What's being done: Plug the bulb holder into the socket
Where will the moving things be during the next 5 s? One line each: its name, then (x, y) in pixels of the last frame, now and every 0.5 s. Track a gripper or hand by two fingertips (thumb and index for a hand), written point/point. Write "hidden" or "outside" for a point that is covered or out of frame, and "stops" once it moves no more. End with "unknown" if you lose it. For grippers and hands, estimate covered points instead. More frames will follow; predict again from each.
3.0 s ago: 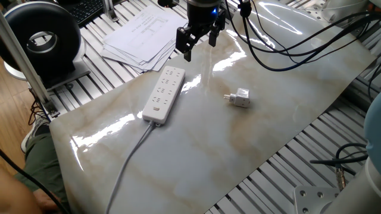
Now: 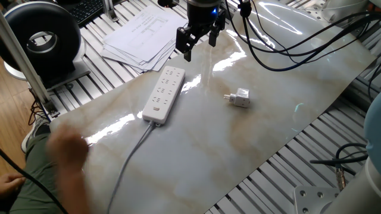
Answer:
hand on the left: (21, 175)/(24, 181) (21, 175)/(24, 181) (20, 179)/(22, 185) (17, 184)/(19, 192) stops
hand on the right: (52, 138)/(61, 127) (104, 89)/(115, 84) (90, 108)/(97, 101) stops
gripper: (188, 60)/(211, 47) (200, 58)/(200, 58) (201, 61)/(201, 61) (200, 62)/(201, 61) (201, 66)/(202, 65) (204, 72)/(204, 72) (204, 77)/(204, 77) (207, 75)/(207, 75) (211, 73)/(211, 73) (213, 73)/(213, 73) (219, 77)/(219, 77)

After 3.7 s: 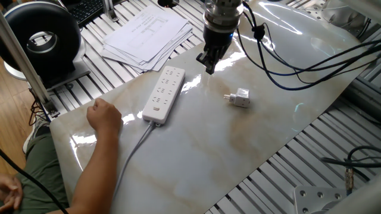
white bulb holder: (239, 98) (239, 98) (239, 98) (239, 98) (239, 98) (239, 98) (240, 99) (245, 101) hidden hidden (207, 113)
hand on the right: (90, 109)/(98, 101) (90, 109)/(98, 101) (90, 109)/(98, 101) (90, 109)/(98, 101) (90, 109)/(98, 101) (97, 105)/(104, 97) (195, 100)/(208, 97) (214, 103)/(229, 106) (231, 104)/(241, 107) (220, 111)/(230, 113) (206, 118)/(215, 118)
gripper: (208, 73)/(209, 73) (212, 73)/(213, 73) (214, 74)/(215, 74) (219, 81)/(219, 81) (232, 88)/(232, 88) (242, 94)/(245, 91) (243, 98)/(250, 89) (242, 100)/(250, 89) (242, 100)/(249, 89) (240, 101)/(248, 91) (232, 105)/(241, 95)

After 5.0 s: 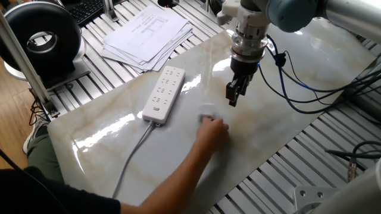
white bulb holder: (207, 113) (207, 111) (208, 112) (211, 115) (217, 116) stops
white power strip: (164, 95) (164, 95) (164, 95) (164, 95) (164, 95) (164, 95) (158, 96) (130, 99) (110, 107) (115, 119) (114, 120)
hand on the left: outside outside outside outside outside outside outside outside (99, 109)/(103, 105) (106, 117)/(110, 114) (105, 118)/(109, 115)
hand on the right: (206, 118)/(215, 118) (206, 120)/(214, 119) (203, 121)/(213, 120) (201, 120)/(213, 119) (209, 121)/(226, 121) (186, 121)/(206, 120) (151, 120)/(171, 117) (114, 127)/(142, 119) (88, 136)/(120, 125) (94, 145)/(124, 140) (95, 146)/(123, 144)
gripper: (232, 105)/(241, 95) (227, 105)/(236, 96) (219, 106)/(230, 98) (217, 108)/(228, 100) stops

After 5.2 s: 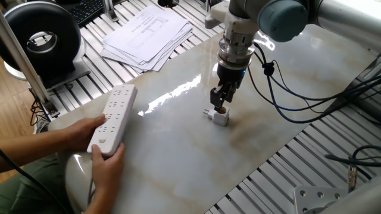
white power strip: (113, 120) (114, 123) (121, 125) (143, 126) (152, 127) stops
hand on the left: (105, 118)/(108, 115) (103, 117)/(107, 113) (106, 114)/(108, 105) (119, 117)/(122, 101) (124, 118)/(129, 100) (125, 119)/(131, 101) stops
hand on the right: (95, 146)/(123, 144) (105, 146)/(128, 148) (125, 149)/(141, 154) (158, 144)/(172, 144) (171, 143)/(185, 140) (169, 143)/(184, 141) (169, 143)/(183, 141) (169, 143)/(183, 141) (167, 146)/(184, 141) (163, 149)/(186, 142) (160, 153)/(188, 143)
gripper: (217, 110)/(227, 101) (222, 116)/(233, 107) (222, 121)/(233, 112) (220, 121)/(231, 111) (220, 121)/(230, 110) (219, 120)/(229, 109) stops

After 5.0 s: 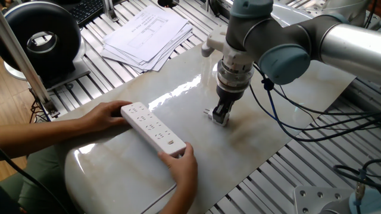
white bulb holder: (218, 116) (219, 115) (218, 112) (215, 105) (209, 99) (199, 97) (193, 98) (187, 101) (186, 102) (185, 105) (182, 108)
white power strip: (154, 130) (153, 130) (154, 129) (156, 126) (156, 126) (158, 124) stops
hand on the left: (127, 121)/(132, 103) (127, 121)/(131, 103) (127, 120)/(130, 104) (127, 120)/(126, 104) (127, 119)/(126, 105) (130, 113)/(128, 101) (133, 109)/(131, 100) stops
hand on the right: (160, 153)/(188, 143) (159, 153)/(188, 142) (162, 151)/(189, 143) (171, 145)/(192, 144) (173, 146)/(192, 144) (179, 144)/(193, 144) (185, 145)/(195, 145) stops
gripper: (220, 122)/(227, 111) (223, 116)/(223, 116) (223, 115)/(223, 114) (221, 108)/(221, 107) (212, 99)/(212, 99) (203, 96)/(203, 96) (200, 96)/(199, 96) (191, 98)/(191, 98) (190, 100)/(190, 99) (190, 103)/(190, 102) (188, 106)/(188, 105)

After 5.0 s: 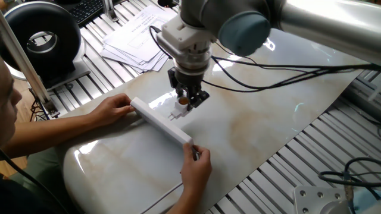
white bulb holder: (182, 108) (171, 105) (169, 102) (164, 101) (164, 102) (165, 103) (165, 103) (165, 104) (165, 104) stops
hand on the right: (186, 144)/(195, 146) (186, 143)/(195, 144) (193, 139)/(201, 140) (193, 139)/(201, 140) (193, 139)/(201, 140) (193, 139)/(201, 140) (193, 139)/(201, 140) (193, 139)/(200, 141) (193, 140)/(200, 142) stops
gripper: (186, 105)/(186, 105) (175, 102)/(175, 101) (174, 100)/(173, 100) (169, 99)/(169, 99) (168, 99)/(168, 99) (170, 100)/(170, 100) (170, 102)/(170, 102) (170, 103)/(169, 103) (167, 103)/(167, 103) (166, 104)/(166, 103) (163, 105)/(163, 105)

